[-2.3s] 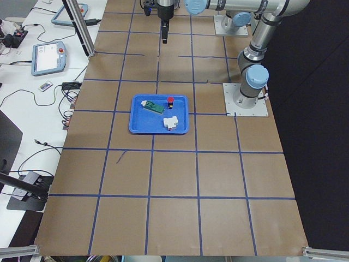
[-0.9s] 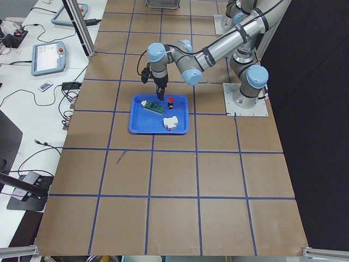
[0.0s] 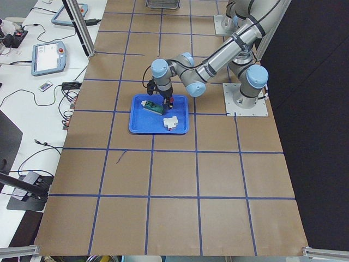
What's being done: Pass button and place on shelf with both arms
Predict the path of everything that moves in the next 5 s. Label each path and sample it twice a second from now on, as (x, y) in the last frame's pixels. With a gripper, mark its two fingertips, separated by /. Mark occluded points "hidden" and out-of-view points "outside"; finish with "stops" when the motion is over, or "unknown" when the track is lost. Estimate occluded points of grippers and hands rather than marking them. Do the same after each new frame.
red push button: (171, 103) (171, 92) (172, 81) (172, 74) hidden hidden hidden hidden hidden hidden hidden
black gripper: (167, 108)/(167, 103) (168, 97)/(168, 93) (169, 86)/(169, 83) (170, 68)/(170, 65) (170, 40)/(170, 38) (169, 29)/(168, 27) (167, 19)/(167, 16) (166, 10)/(166, 8) (167, 8)/(167, 6) (167, 6)/(167, 4) (168, 5)/(168, 3)

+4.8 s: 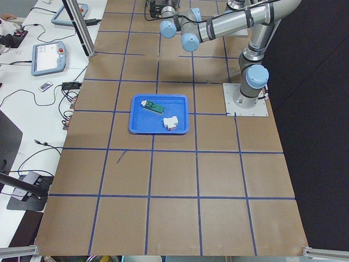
black gripper: (168, 5)/(168, 3) (168, 5)/(168, 3) (168, 5)/(168, 2) (168, 4)/(168, 2) (168, 4)/(168, 2) (168, 4)/(168, 2) (168, 5)/(168, 2) (168, 5)/(168, 1) (166, 9)/(166, 5) (163, 24)/(163, 20) (160, 47)/(160, 42)

